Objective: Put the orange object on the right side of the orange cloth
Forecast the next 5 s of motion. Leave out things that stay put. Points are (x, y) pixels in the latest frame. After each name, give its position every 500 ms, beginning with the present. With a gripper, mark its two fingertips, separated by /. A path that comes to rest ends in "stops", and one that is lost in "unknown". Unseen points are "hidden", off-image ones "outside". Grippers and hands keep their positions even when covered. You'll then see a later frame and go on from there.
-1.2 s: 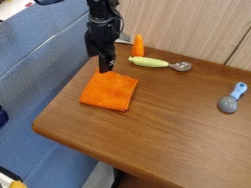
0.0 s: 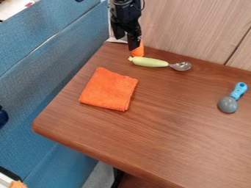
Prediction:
orange toy carrot: (138, 47) (138, 47) (139, 47) (138, 44) (136, 38) (135, 43) (135, 62) (132, 85) (127, 105) (130, 106) (132, 109)
black robot gripper: (119, 38)/(133, 50) (128, 42)/(142, 53) (133, 47)/(145, 55) (131, 45)/(141, 51) (129, 38)/(139, 45) (127, 42)/(139, 49) (127, 59)/(139, 68) (125, 81)/(136, 92) (120, 100)/(130, 112) (123, 99)/(135, 114) (125, 99)/(140, 116)

